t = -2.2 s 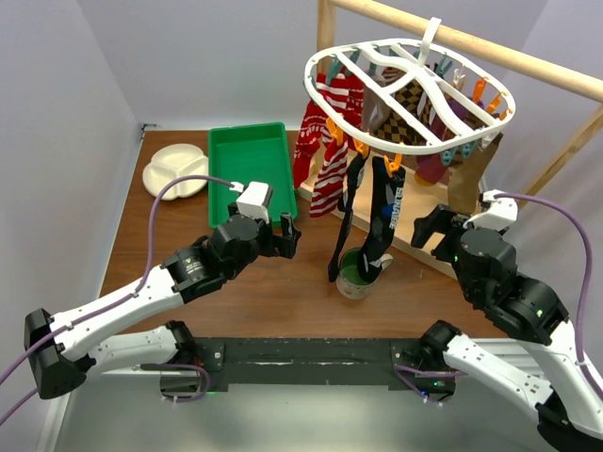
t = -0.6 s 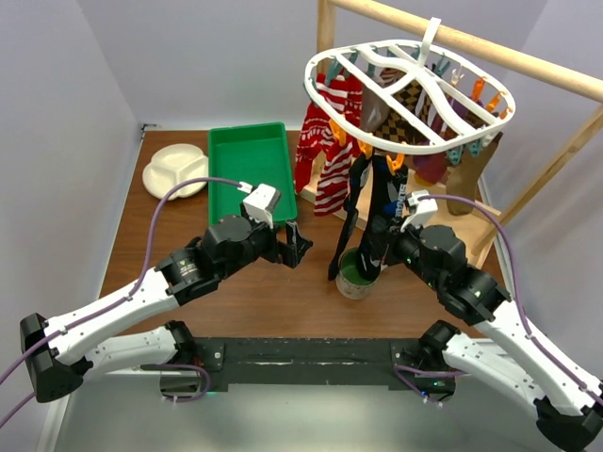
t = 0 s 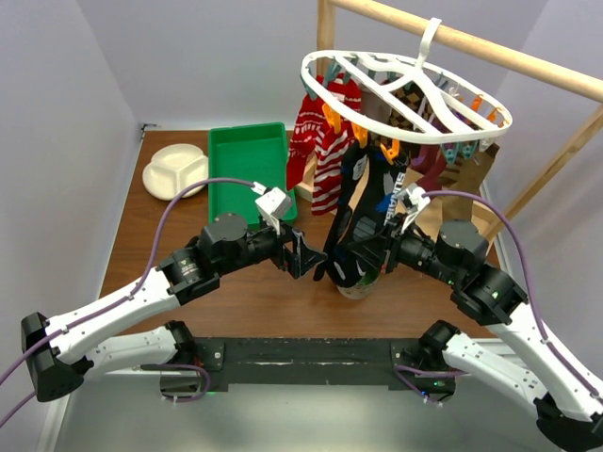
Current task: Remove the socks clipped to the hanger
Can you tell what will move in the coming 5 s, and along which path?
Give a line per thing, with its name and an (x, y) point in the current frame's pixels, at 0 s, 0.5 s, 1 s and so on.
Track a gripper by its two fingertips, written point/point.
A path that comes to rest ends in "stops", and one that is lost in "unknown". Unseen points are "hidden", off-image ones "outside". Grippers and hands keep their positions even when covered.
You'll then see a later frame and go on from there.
black sock with white lettering: (368, 218) (356, 222) (356, 218) (354, 215) (348, 215) (342, 216) (339, 217) (337, 219) (336, 221) (336, 225) (337, 231)
red and white striped sock: (329, 169) (322, 157) (321, 160) (322, 163) (321, 162) (318, 159) (316, 158) (317, 160) stops
robot's left gripper: (305, 234)/(326, 254) (315, 237)/(332, 261) (326, 247)/(339, 271) (326, 242)/(342, 263) (328, 239)/(344, 254) (334, 244)/(334, 244) (328, 246)/(328, 246) stops
robot's right gripper: (349, 243)/(349, 242) (334, 247)/(334, 247) (335, 240)/(335, 239) (335, 230)/(335, 230) (326, 227)/(326, 227) (322, 226)/(330, 228) (337, 225)/(357, 218) (349, 193)/(375, 185) (348, 166)/(377, 159) (351, 149)/(375, 146) (367, 142)/(370, 142)

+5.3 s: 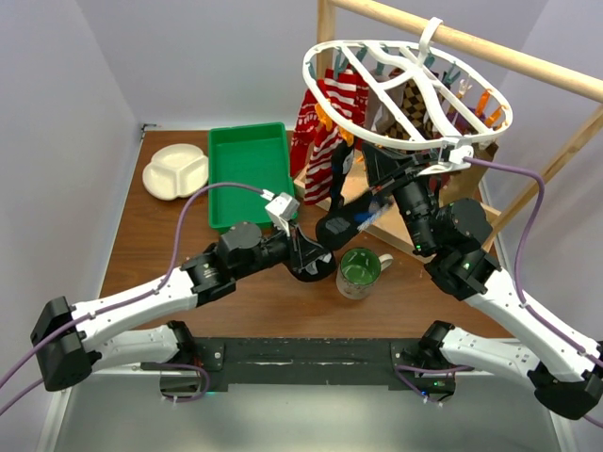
black sock with white lettering: (337, 234) (324, 244) (304, 238) (269, 197) (246, 170) stops
black sock with blue patches: (337, 200) (343, 204) (350, 207) (359, 205) (350, 210) (348, 207) (346, 205) (345, 205) (351, 205) stops
red and white striped sock: (321, 162) (330, 169) (338, 174) (342, 177) (329, 169) (329, 169) (329, 169) (328, 168) (331, 171) stops
robot's left gripper: (327, 248)/(327, 248) (322, 244)/(322, 245) (311, 234)/(311, 234) (269, 187)/(269, 187) (244, 153)/(244, 153) (229, 153)/(259, 146) (234, 141)/(264, 138) (266, 192)/(286, 197) (308, 223)/(322, 232) (337, 212)/(354, 222) (352, 198)/(356, 200)
robot's right gripper: (366, 142)/(370, 142) (354, 144)/(376, 142) (358, 160)/(386, 159) (364, 179)/(392, 177) (365, 188)/(393, 187) (360, 194)/(389, 192) (349, 201)/(379, 197) (346, 213)/(375, 209) (351, 221)/(379, 218) (365, 223)/(393, 223) (358, 228)/(386, 225)

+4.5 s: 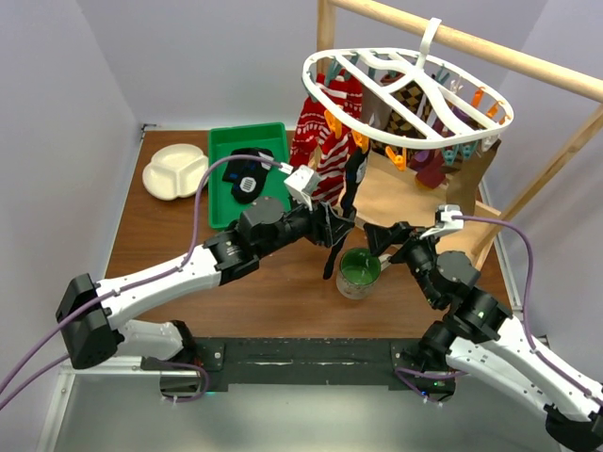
black sock with blue patches: (349, 209) (352, 206) (349, 211) (344, 218) (347, 222) (346, 222) (345, 223) (344, 224) (345, 224) (346, 224) (353, 227)
robot's left gripper: (337, 212)/(354, 222) (352, 198)/(356, 200) (353, 207)/(353, 207) (350, 218)/(350, 218) (350, 218)/(350, 218) (351, 202)/(360, 210) (348, 161)/(365, 172) (345, 136)/(366, 146) (346, 127)/(365, 136) (356, 127)/(357, 128) (358, 125)/(359, 126)
robot's right gripper: (365, 223)/(393, 223) (358, 228)/(386, 225) (350, 229)/(379, 219) (330, 227)/(357, 211) (338, 217)/(340, 216) (337, 218)/(337, 218) (336, 218)/(336, 218) (335, 219)/(336, 218) (335, 219)/(335, 219) (336, 220)/(336, 220) (344, 222)/(345, 221)

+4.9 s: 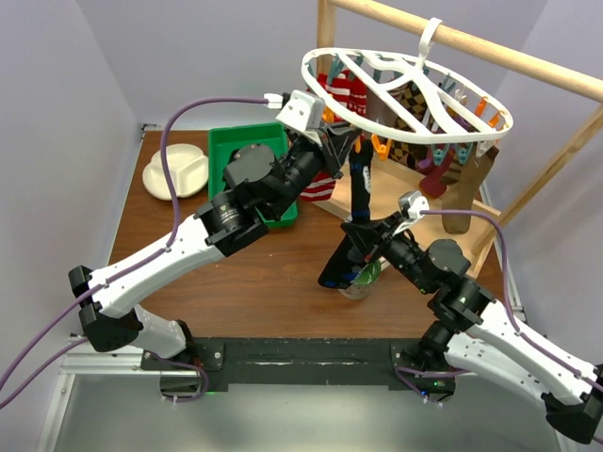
black sock with blue patches: (353, 224) (351, 240) (348, 246) (342, 243) (337, 243) (331, 241) (307, 244) (272, 209) (271, 189) (252, 183) (246, 182)
red and white striped sock: (323, 164) (333, 168) (345, 176) (347, 179) (340, 175) (333, 169) (329, 167) (330, 168) (335, 170) stops
robot's left gripper: (357, 125)/(358, 126) (355, 127)/(375, 137) (328, 171)/(352, 195) (325, 221)/(343, 246) (334, 234)/(349, 256) (344, 248)/(344, 249) (315, 236)/(315, 236) (273, 191)/(274, 191) (271, 165)/(271, 165) (238, 161)/(260, 156) (239, 135)/(261, 132)
robot's right gripper: (344, 222)/(344, 221) (343, 223)/(343, 223) (341, 225)/(341, 224) (331, 220)/(332, 220) (328, 220)/(328, 220) (325, 222)/(326, 221) (320, 225)/(340, 212) (333, 219)/(356, 208) (340, 221)/(364, 211) (349, 221)/(373, 211) (349, 223)/(374, 212)

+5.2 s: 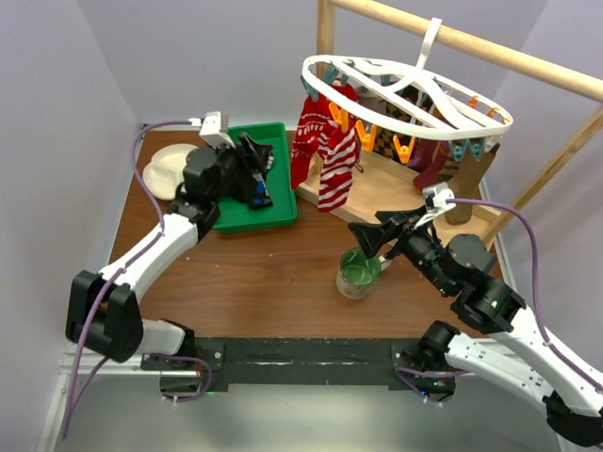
red and white striped sock: (336, 170) (333, 169) (336, 170) (336, 169) (338, 172) (338, 178) (338, 181) (338, 178) (339, 177) (340, 180) (340, 182)
robot's left gripper: (251, 146)/(270, 145) (265, 174)/(283, 181) (308, 172)/(327, 186) (329, 151)/(336, 156) (336, 158)/(336, 158) (337, 170)/(337, 170) (337, 171)/(337, 171) (339, 171)/(339, 171) (341, 173)/(341, 173) (341, 167)/(346, 171) (341, 140)/(356, 152)
robot's right gripper: (349, 222)/(375, 211) (346, 227)/(372, 218) (342, 226)/(368, 217) (336, 222)/(363, 213) (334, 202)/(362, 192) (318, 186)/(348, 175) (314, 185)/(344, 173) (310, 185)/(339, 173) (328, 175)/(328, 175) (330, 182)/(330, 181) (329, 185)/(329, 185)

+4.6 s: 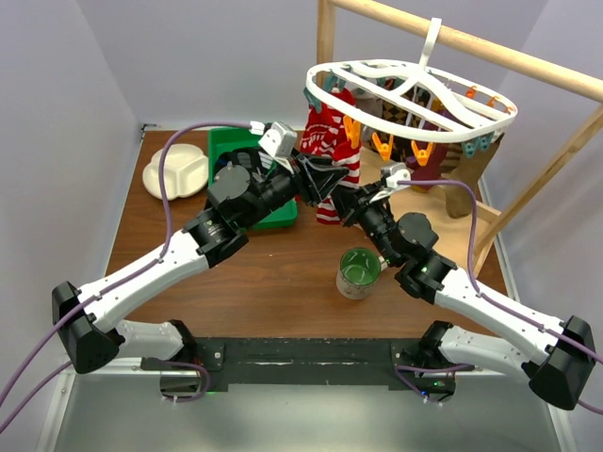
red and white striped sock: (340, 182) (340, 182) (339, 183) (340, 183) (342, 184) (344, 187) (346, 190) (343, 193) (342, 195) (324, 200) (276, 192)
robot's left gripper: (340, 161)/(348, 168) (343, 132)/(359, 145) (347, 122)/(364, 134) (349, 118)/(362, 126) (354, 118)/(358, 120) (355, 118)/(358, 120) (345, 126)/(365, 142) (334, 158)/(352, 175) (347, 174)/(353, 179) (327, 190)/(327, 190) (264, 176)/(264, 176)
robot's right gripper: (330, 183)/(330, 183) (328, 185)/(328, 185) (327, 186)/(327, 186) (327, 185)/(327, 185) (326, 186)/(327, 186) (333, 193)/(333, 193) (333, 195)/(333, 195) (330, 199)/(330, 199) (327, 201)/(327, 201) (325, 212)/(352, 201) (332, 210)/(360, 202)

